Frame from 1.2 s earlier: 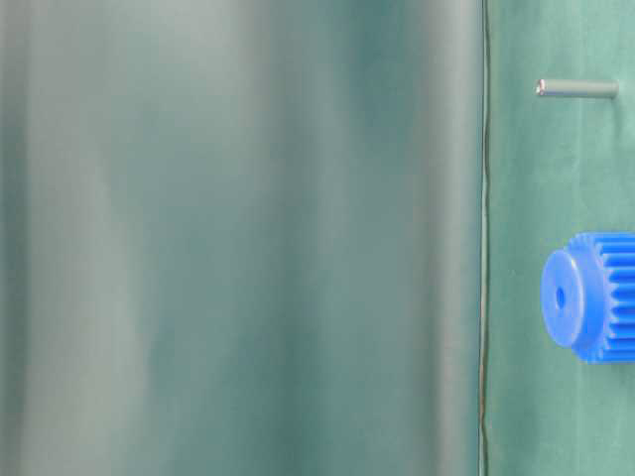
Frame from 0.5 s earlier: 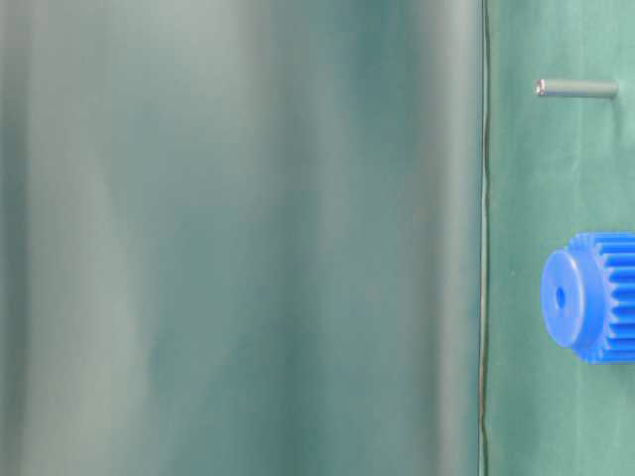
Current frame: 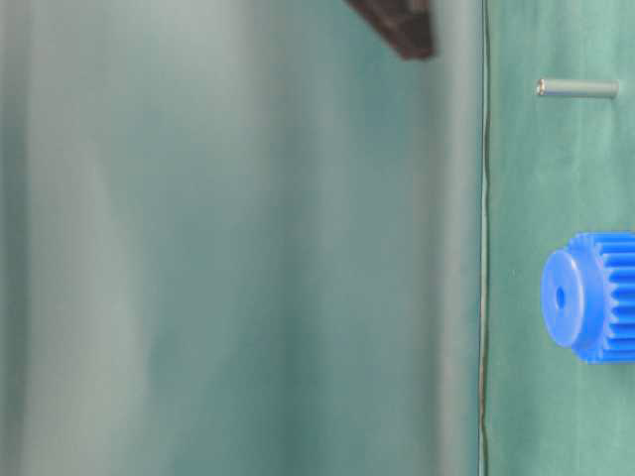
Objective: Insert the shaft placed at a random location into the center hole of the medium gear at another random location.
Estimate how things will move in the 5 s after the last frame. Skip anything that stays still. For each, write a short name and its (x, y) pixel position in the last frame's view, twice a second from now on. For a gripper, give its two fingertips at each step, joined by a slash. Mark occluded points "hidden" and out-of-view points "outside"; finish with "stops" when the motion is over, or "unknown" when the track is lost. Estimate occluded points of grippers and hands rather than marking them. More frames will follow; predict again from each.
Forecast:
silver metal shaft: (577, 88) (577, 88) (577, 88) (574, 88) (547, 87) (485, 87) (482, 120) (482, 219) (486, 291) (492, 297) (513, 300)
black robot gripper: (426, 56)/(408, 55) (527, 74)/(501, 70) (544, 92)/(524, 87) (542, 103)/(533, 100) (514, 101)/(506, 98) (454, 101)/(446, 99) (450, 134)/(442, 132) (450, 233)/(442, 230) (452, 306)/(445, 302) (459, 313)/(451, 308) (482, 322)/(474, 317)

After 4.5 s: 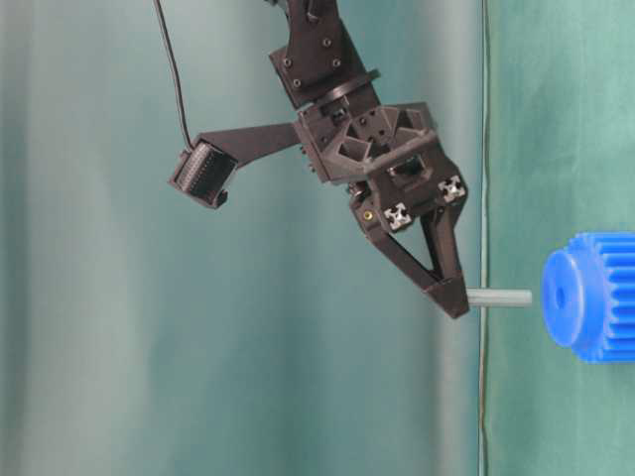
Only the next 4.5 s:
silver metal shaft: (492, 297) (514, 300) (495, 298) (476, 297) (502, 299) (542, 300) (568, 299) (586, 297) stops
black robot gripper: (459, 313)/(451, 308) (483, 322)/(474, 317) (463, 320)/(455, 315) (444, 318)/(436, 313) (471, 320)/(462, 315) (511, 322)/(502, 317) (537, 319)/(527, 314) (554, 317)/(544, 312) (554, 318)/(542, 312) (503, 330)/(477, 310)

